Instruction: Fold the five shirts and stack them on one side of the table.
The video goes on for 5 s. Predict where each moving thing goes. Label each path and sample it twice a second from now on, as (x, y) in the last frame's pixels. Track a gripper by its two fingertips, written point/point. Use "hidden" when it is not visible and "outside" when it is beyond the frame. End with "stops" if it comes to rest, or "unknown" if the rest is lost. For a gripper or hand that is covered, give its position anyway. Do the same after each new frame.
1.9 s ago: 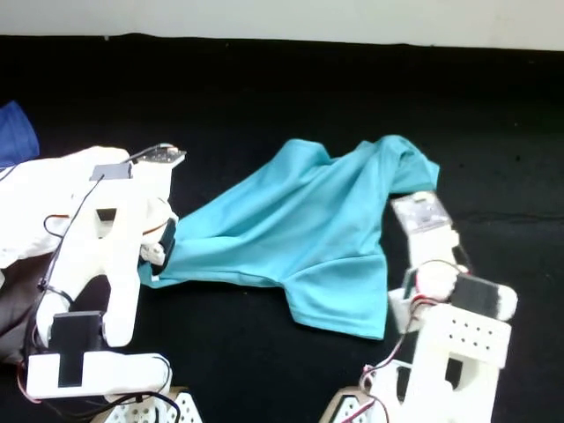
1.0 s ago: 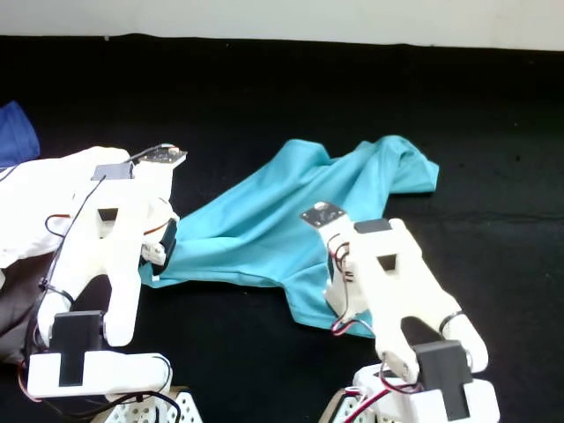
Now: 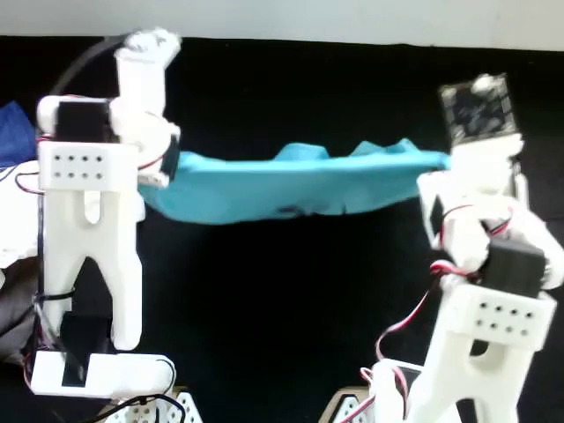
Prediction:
turquoise T-shirt: (296, 184) (310, 193) (323, 201) (317, 233) (305, 239) (305, 234) (301, 233) (298, 232) (299, 244) (300, 249) (300, 249)
left gripper: (152, 176)/(165, 179) (112, 159)/(130, 165) (72, 141)/(95, 151) (61, 188)/(86, 198) (62, 188)/(85, 198) (96, 167)/(114, 174) (126, 166)/(140, 172) (156, 165)/(167, 170) (154, 219)/(165, 225) (159, 263)/(170, 269) (159, 253)/(174, 258)
right gripper: (443, 166)/(457, 165) (498, 125)/(510, 122) (553, 84)/(562, 79) (554, 174)/(562, 171) (523, 161)/(548, 158) (480, 132)/(511, 130) (443, 152)/(465, 150) (406, 171)/(419, 169) (404, 243)/(416, 242) (401, 291)/(413, 291) (395, 280)/(411, 278)

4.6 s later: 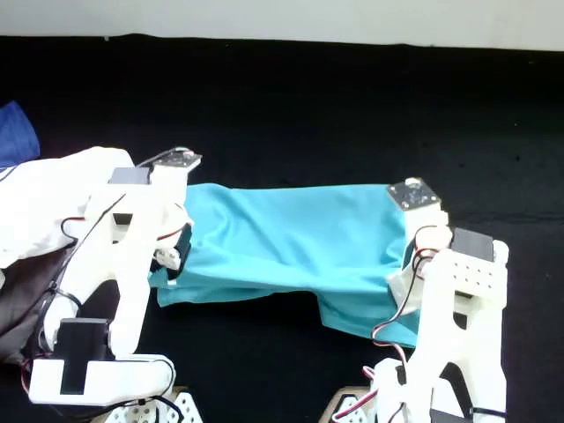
left gripper: (160, 271)/(172, 277) (158, 248)/(175, 254) (156, 226)/(178, 230) (153, 204)/(181, 207) (157, 204)/(182, 208) (160, 204)/(183, 208) (161, 225)/(182, 230) (146, 276)/(161, 281) (140, 282)/(153, 288) stops
right gripper: (400, 299)/(412, 299) (394, 275)/(411, 273) (388, 251)/(409, 247) (382, 227)/(408, 221) (399, 203)/(422, 199) (416, 178)/(437, 177) (430, 161)/(450, 161) (403, 248)/(423, 245) (379, 319)/(398, 310) (367, 326)/(385, 316) (358, 318)/(375, 309)

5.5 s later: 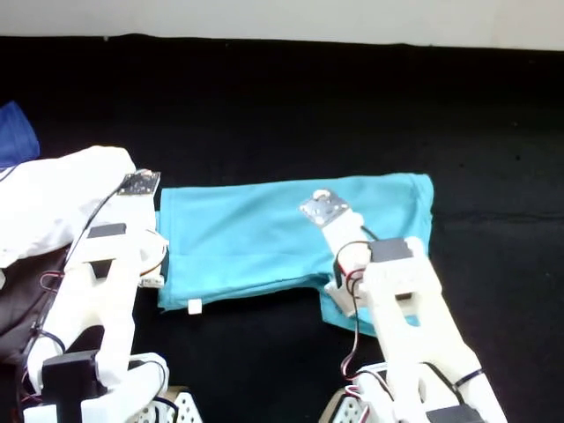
right gripper: (349, 311)/(364, 303) (350, 319)/(365, 310) (350, 327)/(366, 316) (353, 332)/(369, 321) (365, 325)/(380, 315) (377, 318)/(392, 310) (379, 316)/(394, 310) (379, 316)/(396, 312) (383, 322)/(401, 319) (389, 328)/(405, 325) (392, 324)/(405, 322)

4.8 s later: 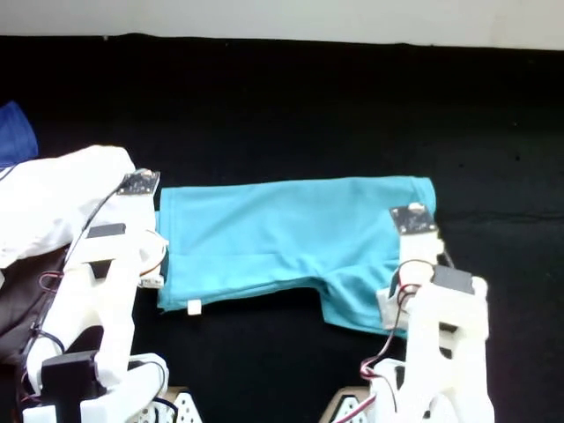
left gripper: (139, 282)/(152, 287) (139, 282)/(152, 287) (139, 282)/(152, 287) (139, 282)/(152, 287) (139, 282)/(152, 287) (137, 281)/(150, 286) (134, 278)/(148, 284) (135, 278)/(149, 284) (136, 278)/(150, 285) (137, 275)/(151, 281) (139, 271)/(152, 276)
right gripper: (392, 325)/(405, 323) (392, 323)/(406, 321) (401, 329)/(414, 327) (410, 335)/(422, 334) (415, 342)/(427, 340) (412, 337)/(427, 332) (403, 322)/(422, 317) (396, 326)/(414, 320) (388, 329)/(407, 322) (376, 324)/(394, 317) (362, 317)/(379, 309)

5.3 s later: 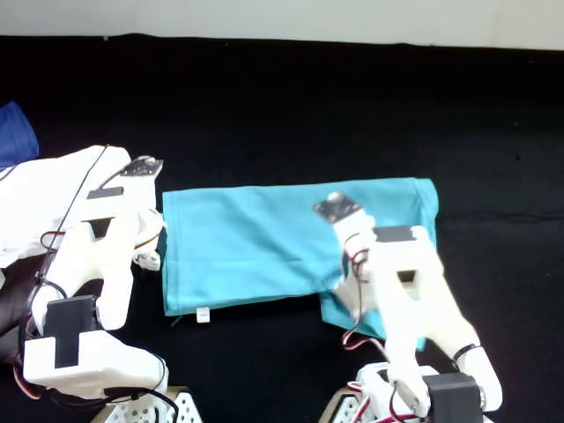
right gripper: (354, 313)/(370, 305) (367, 290)/(379, 285) (350, 310)/(367, 301) (344, 314)/(360, 305) (363, 295)/(376, 288) (353, 320)/(368, 310) (355, 315)/(372, 307) (358, 311)/(373, 304) (364, 303)/(377, 296) (362, 306)/(375, 298) (347, 325)/(364, 314)

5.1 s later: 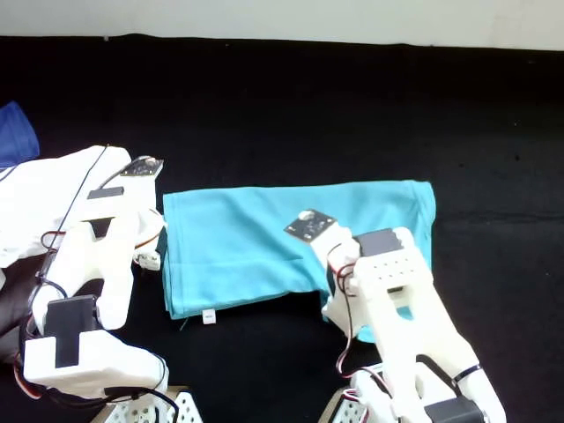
turquoise T-shirt: (308, 250) (308, 250) (308, 250) (305, 249) (302, 247) (300, 246) (300, 244) (300, 242) (298, 241) (291, 239) (289, 233)
left gripper: (139, 268)/(152, 273) (139, 268)/(152, 273) (139, 268)/(152, 273) (140, 268)/(153, 273) (140, 268)/(153, 273) (140, 268)/(153, 273) (145, 265)/(162, 270) (150, 261)/(170, 267) (170, 269)/(196, 280) (170, 270)/(185, 279) (154, 263)/(165, 269)
right gripper: (345, 329)/(362, 317) (348, 340)/(366, 329) (347, 338)/(360, 329) (357, 315)/(369, 308) (366, 292)/(378, 286) (375, 270)/(387, 265) (378, 243)/(392, 238) (381, 216)/(397, 212) (379, 249)/(401, 245) (380, 278)/(403, 275) (393, 263)/(408, 261)

